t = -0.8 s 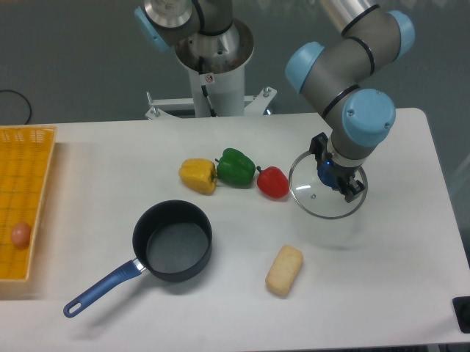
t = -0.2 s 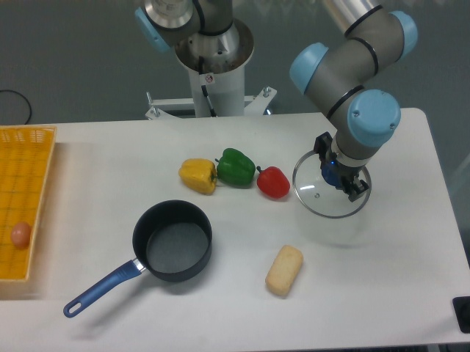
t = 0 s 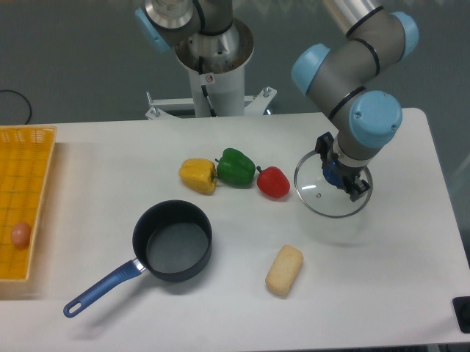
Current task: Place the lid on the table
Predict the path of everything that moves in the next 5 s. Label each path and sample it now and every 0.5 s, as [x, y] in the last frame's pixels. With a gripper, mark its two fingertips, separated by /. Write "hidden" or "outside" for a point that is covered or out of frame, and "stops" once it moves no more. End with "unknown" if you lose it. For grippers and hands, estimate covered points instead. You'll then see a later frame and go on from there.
glass lid with blue knob: [333, 183] [336, 186] [336, 197] [335, 206] [334, 209] [332, 213] [330, 216] [329, 219] stops
gripper: [340, 187]/[325, 166] [343, 190]/[328, 171] [345, 201]/[330, 181] [342, 211]/[328, 191] [339, 212]/[326, 192] [338, 217]/[325, 198] [337, 220]/[324, 201] [337, 222]/[323, 202] [336, 225]/[322, 206] stops

